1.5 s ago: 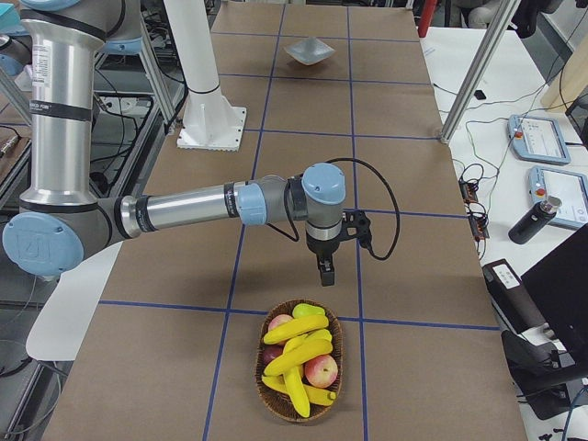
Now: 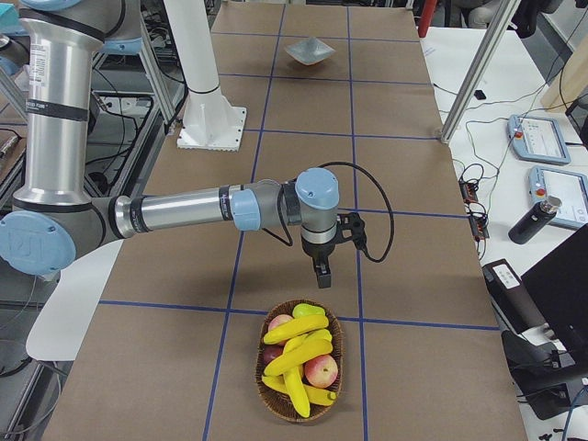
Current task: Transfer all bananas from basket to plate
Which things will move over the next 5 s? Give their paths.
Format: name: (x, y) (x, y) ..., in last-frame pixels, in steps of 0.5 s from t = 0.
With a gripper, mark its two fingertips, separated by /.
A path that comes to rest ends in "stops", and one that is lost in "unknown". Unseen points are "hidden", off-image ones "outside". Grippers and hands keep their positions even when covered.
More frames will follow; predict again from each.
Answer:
yellow banana: (296, 328) (296, 328) (296, 328) (296, 328) (296, 328) (296, 328) (297, 327) (301, 321) (312, 300) (335, 252) (357, 204)
robot's right gripper: (316, 255)/(323, 285) (313, 273)/(323, 302) (307, 300)/(316, 331) (306, 307)/(314, 337) (306, 306)/(314, 333) (306, 311)/(312, 332) (307, 316)/(311, 329) (310, 311)/(315, 324) (322, 293)/(327, 306) (355, 253)/(359, 265) (385, 205)/(387, 218)

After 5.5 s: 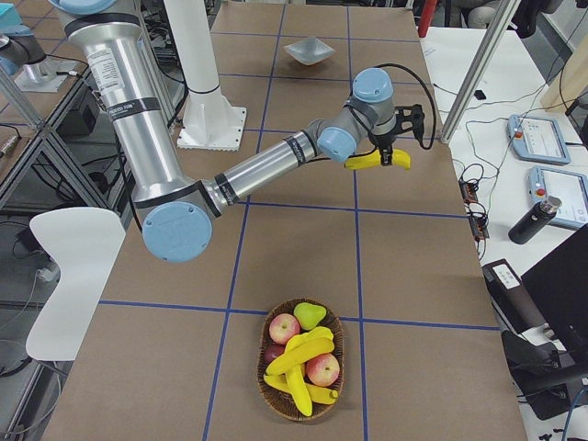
yellow banana: (378, 159) (371, 115) (364, 94) (357, 77) (350, 60) (348, 54) (345, 50) (342, 48) (340, 46) (338, 44) (336, 42)
robot's left gripper: outside outside outside (356, 7)/(349, 5) (348, 24)/(340, 19) (338, 41)/(329, 35) (329, 48)/(320, 42) (325, 51)/(316, 44) stops
robot's right gripper: (389, 153)/(390, 165) (376, 108)/(375, 119) (359, 79)/(358, 89) (354, 64)/(352, 75) (353, 52)/(351, 62) (350, 46)/(348, 56) (348, 43)/(346, 54) (344, 42)/(342, 53) (341, 39)/(340, 50) (340, 38)/(339, 49) (337, 29)/(336, 50)

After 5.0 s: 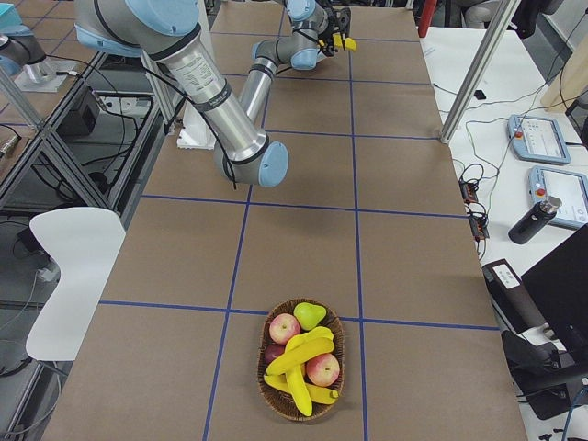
yellow banana: (336, 42) (328, 39) (320, 36) (314, 34) (316, 39) (314, 46) stops
robot's left gripper: (321, 50)/(317, 48) (317, 49)/(313, 46) (308, 44)/(305, 43) (306, 41)/(304, 41) (311, 45)/(308, 46) (310, 48)/(307, 50) (314, 40)/(306, 43) (322, 20)/(316, 21) (324, 17)/(318, 19) stops
robot's right gripper: (337, 28)/(336, 50) (346, 51)/(345, 75) (364, 104)/(366, 126) (367, 144)/(372, 166) (366, 161)/(373, 182) (366, 172)/(375, 195) (366, 179)/(375, 202) (354, 215)/(367, 239) (338, 287)/(356, 316) (326, 326)/(344, 358) (314, 334)/(329, 365)

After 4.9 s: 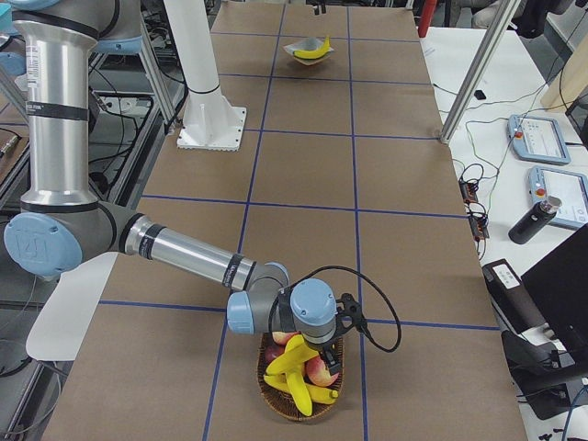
yellow banana: (299, 356) (304, 351) (309, 347) (320, 311) (337, 242) (354, 172) (360, 119) (348, 91) (340, 72) (339, 66) (339, 65)
robot's left gripper: (325, 17)/(319, 18) (326, 17)/(320, 18) (327, 17)/(320, 18) (327, 17)/(321, 19) (332, 17)/(326, 18) (342, 26)/(337, 24) (346, 49)/(343, 44) (339, 59)/(337, 51) (335, 64)/(333, 56) (327, 70)/(325, 62) (323, 72)/(321, 66)
robot's right gripper: (316, 332)/(331, 364) (310, 340)/(323, 364) (318, 339)/(326, 352) (348, 310)/(357, 323) (385, 246)/(391, 259) (380, 158)/(382, 170) (363, 109)/(364, 120) (349, 80)/(349, 90) (344, 64)/(344, 75) (344, 59)/(344, 70) (344, 58)/(345, 69)

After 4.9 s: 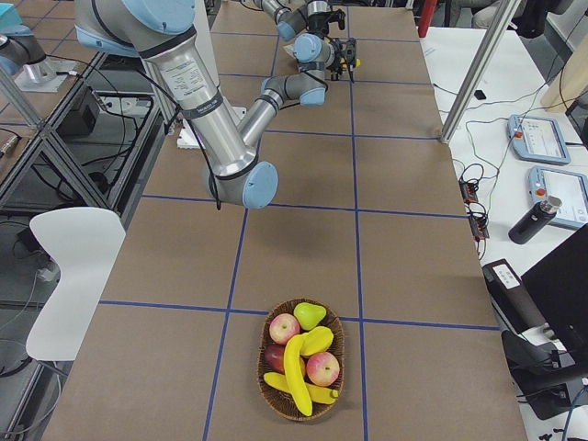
yellow banana: (339, 64) (337, 66) (334, 65) (328, 57) (322, 50) (316, 44) (312, 48) (308, 52) stops
robot's left gripper: (324, 72)/(321, 65) (322, 72)/(321, 68) (322, 71)/(320, 68) (316, 64)/(315, 61) (312, 55)/(310, 54) (305, 48)/(302, 49) (300, 47)/(297, 49) (299, 52)/(295, 55) (301, 47)/(293, 53) (310, 30)/(304, 32) (314, 28)/(307, 29)
robot's right gripper: (344, 58)/(344, 69) (346, 57)/(346, 69) (352, 47)/(352, 73) (366, 73)/(365, 99) (377, 132)/(379, 157) (373, 171)/(379, 196) (373, 179)/(380, 204) (374, 179)/(381, 204) (373, 179)/(380, 204) (362, 202)/(370, 228) (332, 261)/(344, 291)

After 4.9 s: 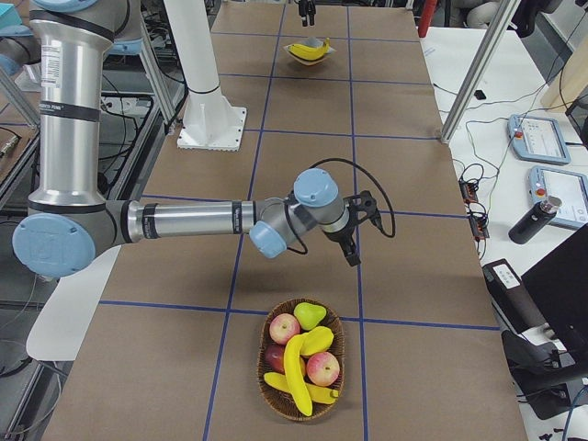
long yellow banana: (295, 375) (295, 375) (295, 375) (295, 375) (295, 375) (295, 375) (295, 375) (295, 375) (297, 376) (299, 377) (309, 366)
robot's right gripper: (339, 248)/(350, 277) (306, 305)/(317, 339) (299, 310)/(300, 347) (302, 320)/(281, 351) (291, 337)/(267, 366) (293, 342)/(263, 362) (295, 342)/(264, 358) (306, 335)/(274, 347) (311, 343)/(280, 354) (315, 347)/(284, 359) (312, 348)/(291, 356)

